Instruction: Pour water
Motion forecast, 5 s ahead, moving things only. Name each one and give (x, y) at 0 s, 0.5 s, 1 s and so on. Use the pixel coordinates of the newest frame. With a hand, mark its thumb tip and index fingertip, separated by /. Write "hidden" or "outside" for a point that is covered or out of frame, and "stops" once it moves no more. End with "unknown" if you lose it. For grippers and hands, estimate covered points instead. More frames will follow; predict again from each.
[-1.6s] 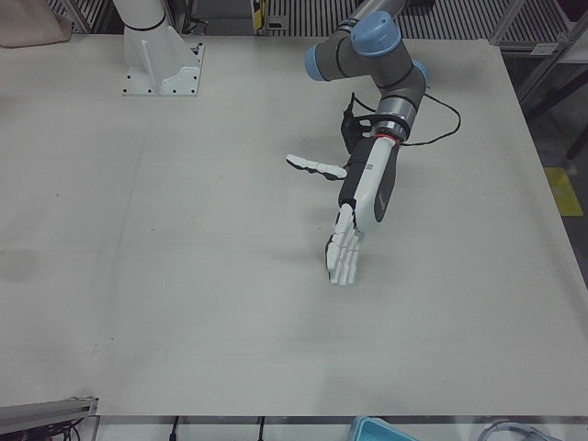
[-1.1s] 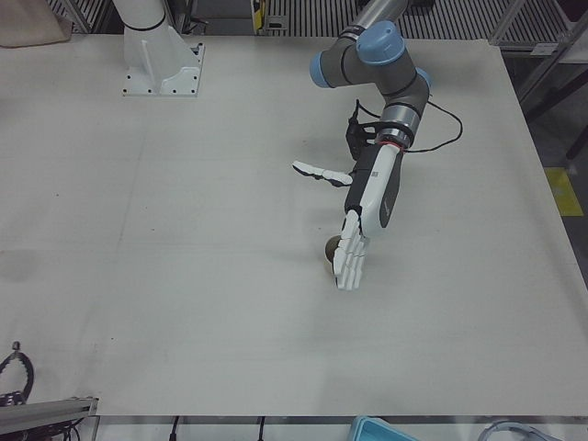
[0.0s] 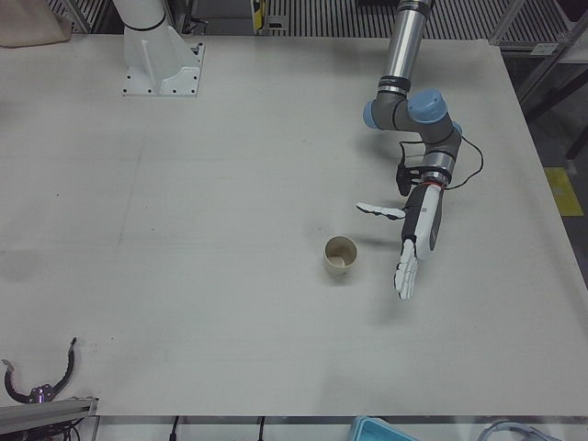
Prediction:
white five-fingered robot hand: (357, 205)/(400, 294) (344, 215)/(382, 298) (332, 222)/(366, 302) (330, 221)/(360, 303) (326, 222)/(354, 304) (321, 223)/(347, 305) (319, 226)/(342, 304) (317, 230)/(339, 302) (315, 234)/(335, 298) (319, 237)/(325, 279) (318, 235)/(322, 270)

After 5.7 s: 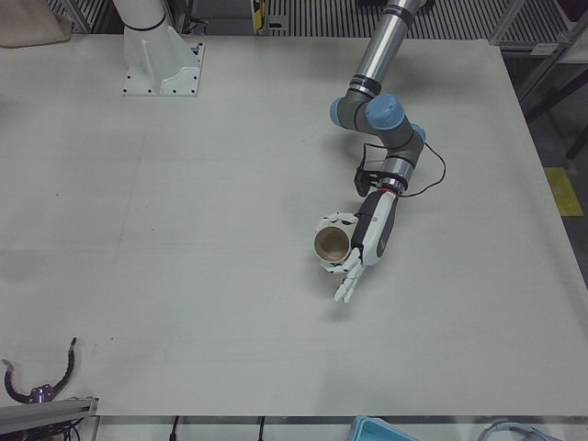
beige cup: (332, 246) (317, 235) (309, 228) (310, 227) (311, 227) (312, 227) (313, 227) (316, 227) (321, 226) (325, 225) (313, 226)
white five-fingered robot hand: (315, 229)/(321, 264) (305, 214)/(305, 254) (299, 206)/(296, 248) (300, 205)/(297, 248) (300, 205)/(298, 248) (301, 205)/(299, 248) (302, 205)/(300, 248) (305, 204)/(303, 248) (308, 204)/(308, 247) (312, 203)/(312, 246) (300, 203)/(299, 247)

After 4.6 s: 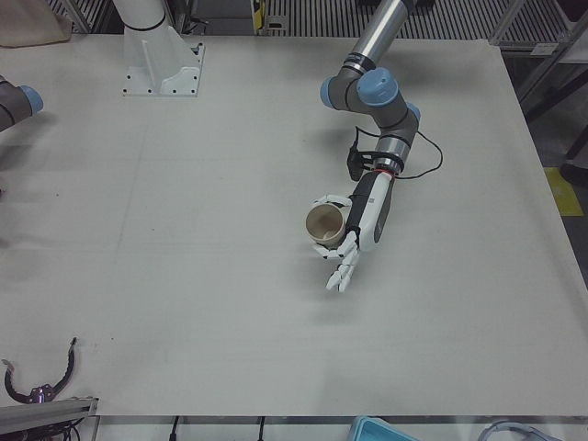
beige cup: (326, 225) (307, 226) (273, 224) (176, 208) (110, 195) (99, 187) (96, 183) (100, 185) (107, 188) (152, 218) (271, 249)
white five-fingered robot hand: (313, 203)/(313, 246) (295, 204)/(294, 247) (263, 201)/(259, 245) (173, 186)/(161, 231) (113, 174)/(95, 218) (102, 166)/(83, 208) (100, 163)/(81, 204) (104, 163)/(85, 206) (111, 165)/(92, 211) (149, 194)/(139, 243) (258, 229)/(260, 271)

